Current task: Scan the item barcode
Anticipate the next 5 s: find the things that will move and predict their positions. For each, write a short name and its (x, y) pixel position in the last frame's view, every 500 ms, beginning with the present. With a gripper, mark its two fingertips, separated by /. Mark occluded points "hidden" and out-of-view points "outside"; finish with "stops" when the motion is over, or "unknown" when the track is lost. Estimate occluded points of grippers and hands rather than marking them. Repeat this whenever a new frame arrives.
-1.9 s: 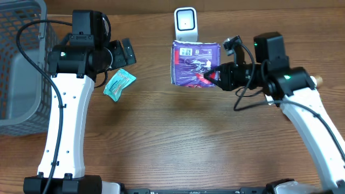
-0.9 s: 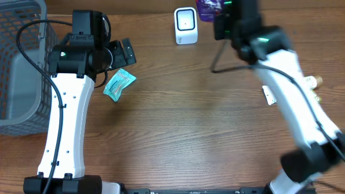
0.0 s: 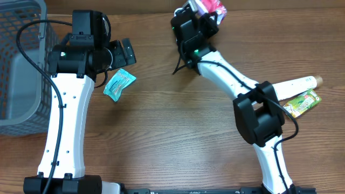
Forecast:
purple packet: (209, 10) (206, 15) (196, 13) (192, 12) (193, 10) (198, 6) (199, 10) (197, 15) (197, 14) (196, 9) (196, 9)
robot's right gripper: (213, 17)/(214, 17) (213, 23)/(213, 22) (203, 20)/(204, 19) (201, 19)/(201, 19) (201, 16)/(202, 16) (204, 13)/(205, 12) (206, 18)/(207, 17) (205, 22)/(205, 22) (205, 19)/(205, 19) (204, 13)/(204, 13) (205, 16)/(205, 16)

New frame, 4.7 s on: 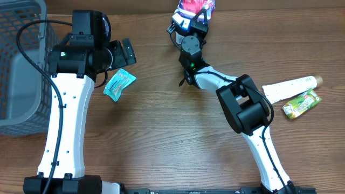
purple packet: (196, 7) (196, 10) (196, 9) (195, 9) (197, 10) hidden (220, 14) (195, 41) (254, 66) (306, 87) (311, 98)
robot's right gripper: (205, 13)/(205, 12) (204, 15)/(204, 14) (205, 13)/(205, 13) (204, 14)/(204, 13) (205, 15)/(205, 15) outside (231, 11)/(231, 11) (203, 58)/(204, 58) (282, 65)/(283, 65) (308, 96)/(317, 107) (276, 57)/(296, 74)

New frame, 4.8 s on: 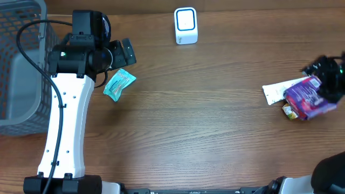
teal wipes packet: (119, 85) (119, 85) (119, 85) (119, 85) (118, 85) (117, 85) (116, 85) (121, 87) (158, 83) (199, 87) (214, 103)
robot's left gripper: (102, 62)/(131, 53) (102, 57)/(130, 48) (64, 50)/(94, 35) (44, 65)/(72, 43) (55, 66)/(81, 47) (69, 68)/(94, 51) (74, 66)/(99, 50) stops
robot's right gripper: (300, 71)/(316, 90) (230, 45)/(251, 53) (167, 57)/(185, 59) (131, 65)/(146, 63) (124, 77)/(136, 74) (125, 76)/(137, 75) (122, 78)/(131, 76) (124, 82)/(124, 82) (177, 67)/(177, 67) (214, 77)/(214, 77) (223, 88)/(223, 88)

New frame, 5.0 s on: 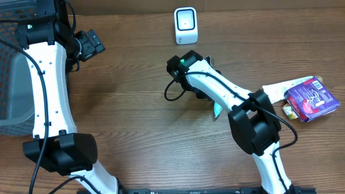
teal wipes packet: (215, 102) (207, 104) (205, 105) (205, 105) (205, 105) (205, 104) (201, 100) (199, 95) (205, 72) (211, 60) (203, 28)
robot's right gripper: (223, 88)/(223, 88) (179, 102)/(191, 97) (177, 96)/(194, 92) (210, 84)/(226, 88) (213, 101)/(226, 109) (211, 103)/(219, 107) (208, 101)/(212, 104) (208, 100)/(208, 100) (217, 72)/(217, 72) (225, 65)/(225, 65) (214, 25)/(214, 25)

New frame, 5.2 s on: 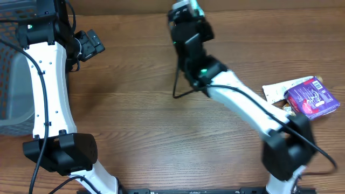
teal wipes packet: (195, 6) (194, 7) (192, 10) (192, 16) (190, 17) (210, 9) hidden hidden (285, 59) stops
robot's right gripper: (197, 14)/(197, 14) (197, 14)/(197, 14) (194, 15)/(194, 15) (196, 19)/(196, 19) (192, 22)/(192, 22) (203, 6)/(203, 6) (282, 56)/(282, 56) (304, 66)/(304, 66) (286, 66)/(298, 76) (271, 65)/(298, 79) (271, 87)/(303, 93)

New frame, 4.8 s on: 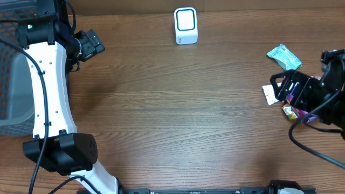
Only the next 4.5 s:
robot's left gripper: (74, 66)/(99, 50) (74, 66)/(99, 50) (74, 66)/(99, 50) (74, 66)/(99, 50) (74, 66)/(99, 50) (74, 66)/(99, 50) (73, 65)/(99, 49) (89, 43)/(125, 40) (91, 100)/(121, 97) (93, 115)/(121, 111)
robot's right gripper: (271, 79)/(301, 89) (274, 72)/(309, 70) (268, 97)/(304, 91) (253, 108)/(284, 100) (249, 112)/(278, 106) stops

